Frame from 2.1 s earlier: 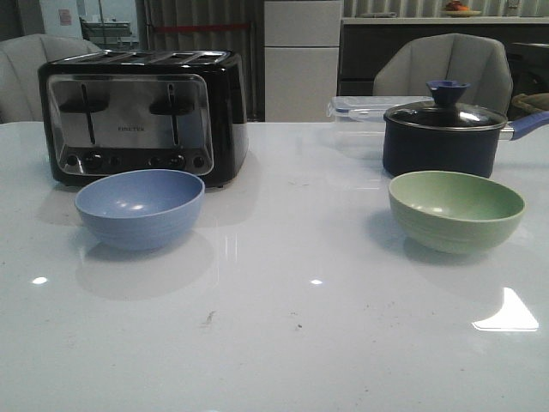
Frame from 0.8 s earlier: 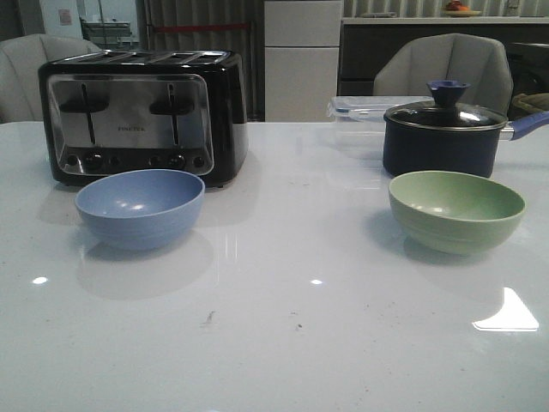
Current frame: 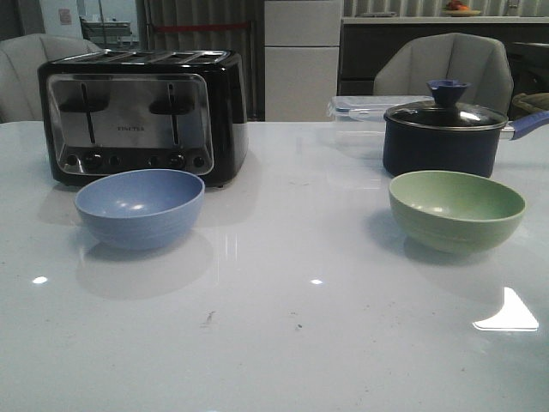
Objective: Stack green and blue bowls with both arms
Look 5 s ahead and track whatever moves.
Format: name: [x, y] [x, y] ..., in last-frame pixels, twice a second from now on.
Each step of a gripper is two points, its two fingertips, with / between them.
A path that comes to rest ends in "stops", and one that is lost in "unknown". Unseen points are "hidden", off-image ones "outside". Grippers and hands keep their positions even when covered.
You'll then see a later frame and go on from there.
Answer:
green bowl: [456, 212] [457, 212] [458, 212] [455, 208] [436, 189] [292, 240] [283, 262] stops
robot's left gripper: outside outside outside outside outside outside outside outside outside outside/[3, 111] [50, 183]/[107, 183]
robot's right gripper: outside outside [530, 170]/outside [507, 217]/[538, 219] [485, 186]/[504, 186] [339, 218]/[356, 215] [320, 236]/[353, 229] [381, 128]/[418, 118] outside outside outside

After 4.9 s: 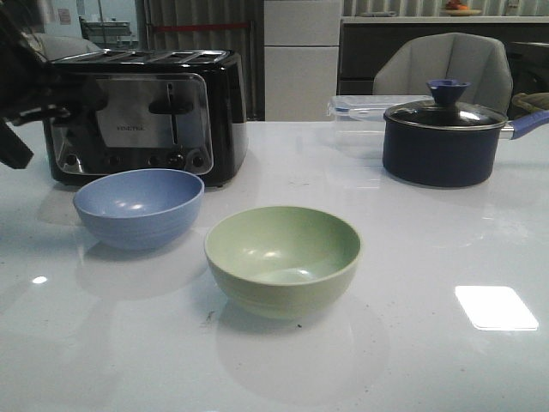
blue bowl: [139, 209] [140, 209] [182, 162] [220, 132] [244, 173] [268, 213] [282, 238] stops
robot's left gripper: [37, 173]/[96, 173] [88, 205]/[117, 205] [98, 186]/[109, 186] [193, 127]/[203, 127] [237, 208]/[247, 210] [218, 158]/[246, 164] [64, 12]/[95, 14] outside outside outside outside

